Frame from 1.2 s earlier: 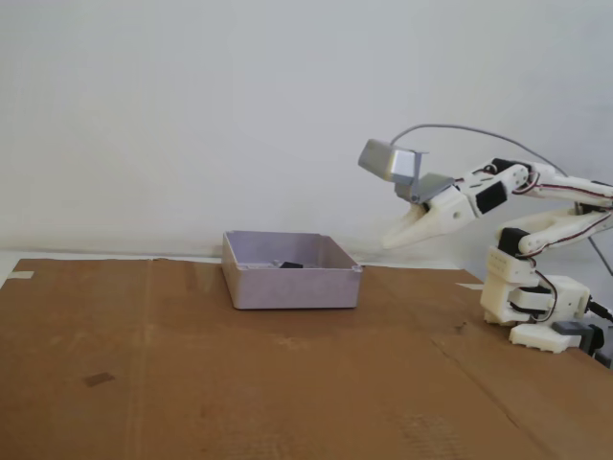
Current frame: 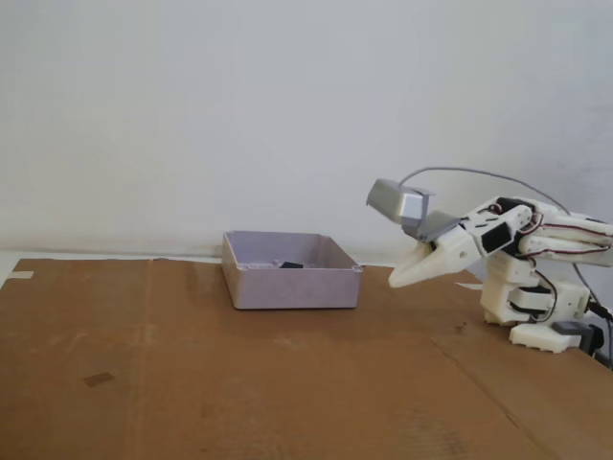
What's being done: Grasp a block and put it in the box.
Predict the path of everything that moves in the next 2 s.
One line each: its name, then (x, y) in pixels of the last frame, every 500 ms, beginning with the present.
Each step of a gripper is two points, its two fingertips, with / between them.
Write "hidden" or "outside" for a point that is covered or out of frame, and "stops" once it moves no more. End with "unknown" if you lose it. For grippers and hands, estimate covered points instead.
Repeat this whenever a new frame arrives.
gripper: (387, 279)/(387, 279) (388, 276)/(388, 276) (412, 312)/(412, 312) (433, 325)/(433, 325) (434, 325)/(434, 325)

